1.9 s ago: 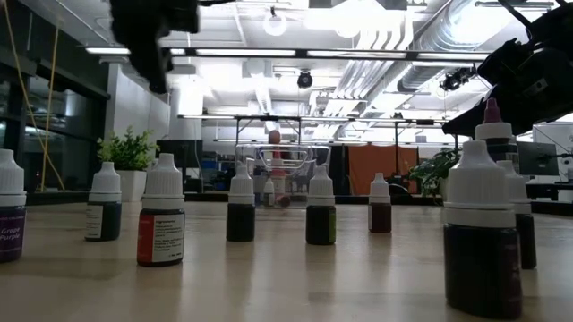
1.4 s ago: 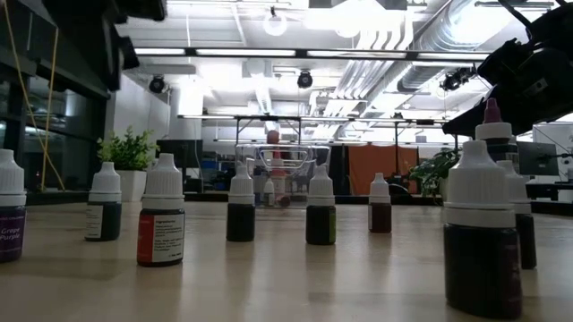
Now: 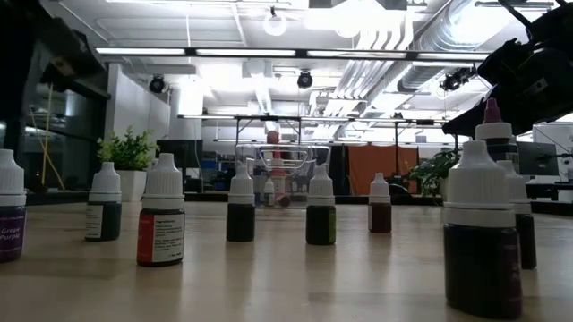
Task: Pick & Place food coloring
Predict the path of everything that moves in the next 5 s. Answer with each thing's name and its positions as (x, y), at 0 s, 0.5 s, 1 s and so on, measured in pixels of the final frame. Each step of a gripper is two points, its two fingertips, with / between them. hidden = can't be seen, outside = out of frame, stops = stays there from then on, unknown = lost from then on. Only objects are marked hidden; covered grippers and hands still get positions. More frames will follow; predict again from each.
grape purple food coloring bottle: (5, 207) (5, 207) (5, 207) (5, 207) (5, 207) (5, 207) (4, 207) (2, 207) (1, 206) (0, 205) (11, 160)
left gripper: (0, 147)/(11, 151) outside outside (13, 115)/(41, 110) (37, 130)/(63, 119) (19, 163)/(39, 164) (9, 172)/(25, 175) (4, 175)/(17, 175) (1, 182)/(11, 181) (0, 189)/(6, 186) (11, 133)/(19, 130)

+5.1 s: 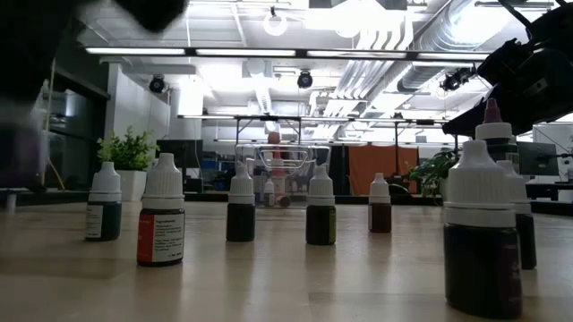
grape purple food coloring bottle: (17, 138) (188, 4) (259, 55) (266, 117) (278, 149) (287, 171) (290, 182) (294, 188) (291, 187) (293, 190) (294, 193)
left gripper: (17, 106)/(27, 104) outside (255, 51)/(261, 49) (264, 113)/(269, 112) (275, 145)/(280, 144) (285, 165)/(290, 164) (287, 177)/(293, 175) (291, 182)/(296, 181) (288, 182)/(294, 181) (289, 184)/(296, 181) (290, 185)/(299, 182)

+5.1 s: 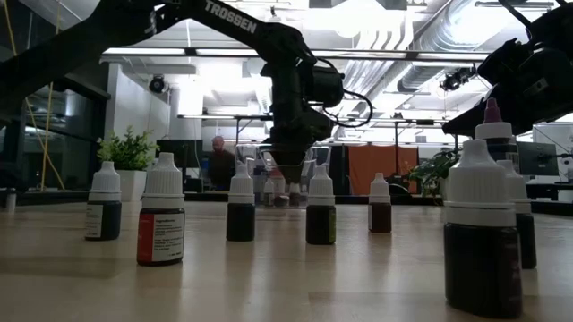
left gripper: (290, 185)/(299, 182) (294, 173)/(305, 171) (297, 153)/(309, 150) (296, 117)/(308, 111) (269, 23)/(276, 22) (106, 13)/(115, 14) (84, 70)/(107, 75) (62, 128)/(99, 137) (89, 155)/(128, 159) (89, 169)/(137, 171) (91, 181)/(135, 181)

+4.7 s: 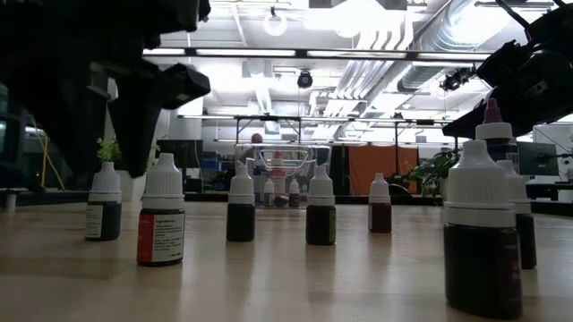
dark teal food coloring bottle: (104, 203) (109, 203) (131, 194) (216, 152) (285, 114) (286, 105) (278, 131) (281, 158) (283, 174) (283, 181) (283, 183)
left gripper: (85, 177)/(137, 178) (94, 184)/(134, 183) (120, 181)/(147, 179) (207, 141)/(225, 136) (278, 106)/(288, 100) (281, 101)/(290, 96) (272, 127)/(281, 125) (276, 154)/(286, 152) (278, 169)/(288, 168) (278, 175)/(288, 174) (278, 176)/(288, 176)

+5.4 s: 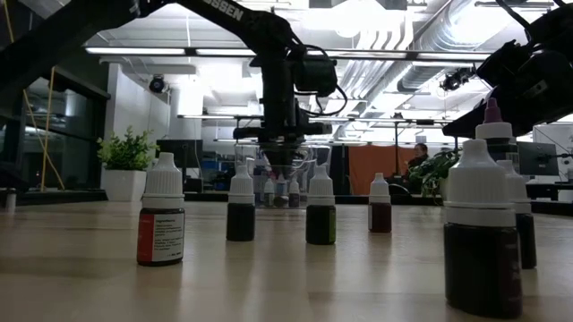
left gripper: (277, 181)/(286, 181) (277, 181)/(286, 181) (273, 181)/(288, 181) (271, 155)/(285, 154) (269, 130)/(282, 128) (270, 101)/(281, 97) (269, 49)/(279, 40) (212, 59)/(219, 53) outside outside outside

